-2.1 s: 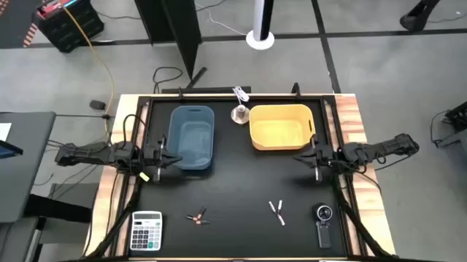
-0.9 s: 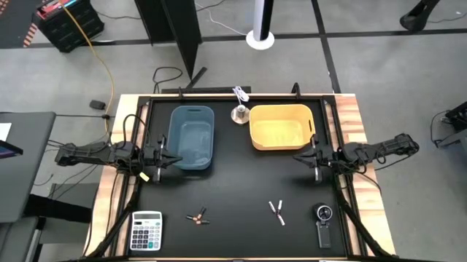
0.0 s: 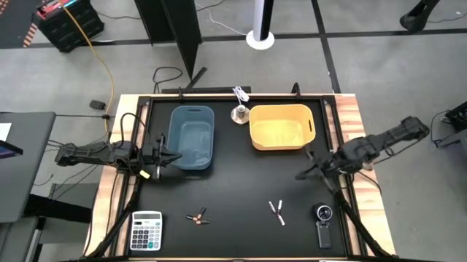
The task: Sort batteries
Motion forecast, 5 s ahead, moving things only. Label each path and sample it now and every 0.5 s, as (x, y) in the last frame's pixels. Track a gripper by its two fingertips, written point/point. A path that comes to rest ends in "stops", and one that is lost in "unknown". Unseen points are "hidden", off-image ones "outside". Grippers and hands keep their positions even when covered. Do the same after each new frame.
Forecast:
white battery: (279, 206) (279, 206) hidden hidden hidden hidden hidden hidden hidden hidden (258, 133)
right gripper: (295, 175)/(296, 179) (277, 201)/(280, 209) (274, 203)/(283, 208) (273, 204)/(283, 208) (274, 205)/(281, 208) (274, 206)/(280, 207) (277, 191)/(283, 193) (281, 146)/(286, 147) (282, 167)/(289, 169) (284, 189)/(291, 190) (283, 205)/(291, 206)

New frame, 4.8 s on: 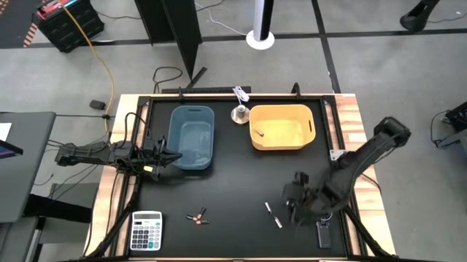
right gripper: (285, 202)/(293, 203) (280, 210)/(289, 210) (275, 218)/(286, 218) (274, 221)/(285, 219) (274, 223)/(283, 220) (275, 223)/(281, 221) (275, 223)/(281, 221) (276, 211)/(282, 209) (276, 171)/(282, 170) (272, 147)/(280, 147) (267, 156)/(277, 156)

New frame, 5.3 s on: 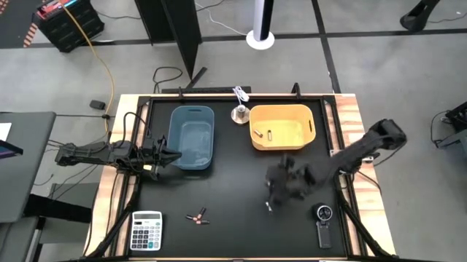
white battery: (269, 208) hidden hidden hidden hidden hidden hidden hidden (266, 128) stops
left gripper: (182, 153)/(182, 156) (182, 152)/(182, 156) (182, 151)/(182, 156) (182, 151)/(182, 156) (182, 152)/(181, 157) (182, 155)/(180, 161) (184, 158)/(181, 168) (191, 168)/(188, 182) (195, 186)/(192, 202) (190, 202)/(186, 221) (188, 211)/(184, 228)
right gripper: (266, 186)/(277, 186) (266, 207)/(276, 205) (266, 210)/(274, 207) (266, 208)/(272, 206) (264, 194)/(270, 192) (264, 160)/(269, 158) (262, 131)/(266, 135) (259, 127)/(257, 138) (261, 136)/(253, 147) (262, 150)/(256, 163) (260, 156)/(255, 169)

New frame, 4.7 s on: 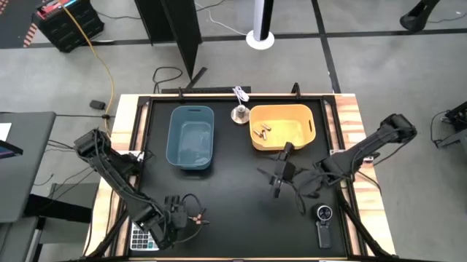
black and copper battery: (191, 218) (191, 218) (191, 218) hidden hidden hidden hidden hidden hidden (193, 147) (193, 147)
left gripper: (188, 209)/(183, 228) (189, 212)/(185, 228) (191, 212)/(188, 226) (192, 213)/(190, 223) (191, 214)/(190, 220) (189, 213)/(188, 219) (185, 203)/(184, 209) (184, 173)/(183, 179) (188, 146)/(188, 153) (194, 156)/(192, 168) (199, 178)/(193, 184)

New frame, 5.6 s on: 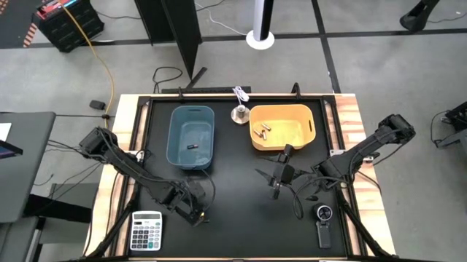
left gripper: (205, 205)/(194, 203) (207, 210)/(195, 207) (207, 214)/(196, 210) (207, 215)/(197, 210) (204, 215)/(198, 211) (203, 212)/(197, 208) (201, 193)/(196, 189) (200, 170)/(194, 167) (199, 154)/(193, 150) (199, 172)/(189, 164) (200, 200)/(196, 209)

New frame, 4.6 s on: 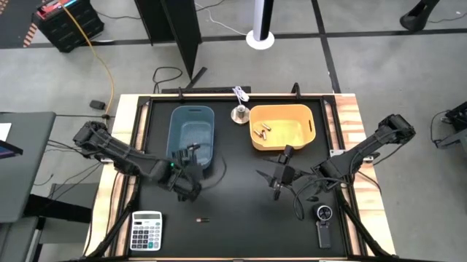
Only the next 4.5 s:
black and copper battery: (195, 147) (196, 151) (198, 157) (202, 162) hidden hidden hidden hidden hidden hidden
black and copper battery: (203, 220) (203, 220) hidden hidden hidden hidden hidden hidden hidden (188, 147)
left gripper: (198, 177)/(188, 169) (200, 205)/(198, 219) (204, 213)/(203, 226) (203, 215)/(203, 224) (203, 217)/(203, 223) (202, 213)/(202, 219) (199, 195)/(199, 201) (196, 170)/(195, 177) (192, 146)/(190, 152) (195, 152)/(194, 159)
right gripper: (260, 157)/(255, 170) (260, 157)/(255, 170) (260, 157)/(255, 170) (260, 157)/(255, 170) (260, 157)/(255, 170) (260, 157)/(255, 170) (260, 157)/(255, 170) (260, 157)/(255, 170) (260, 157)/(255, 170) (262, 168)/(259, 175)

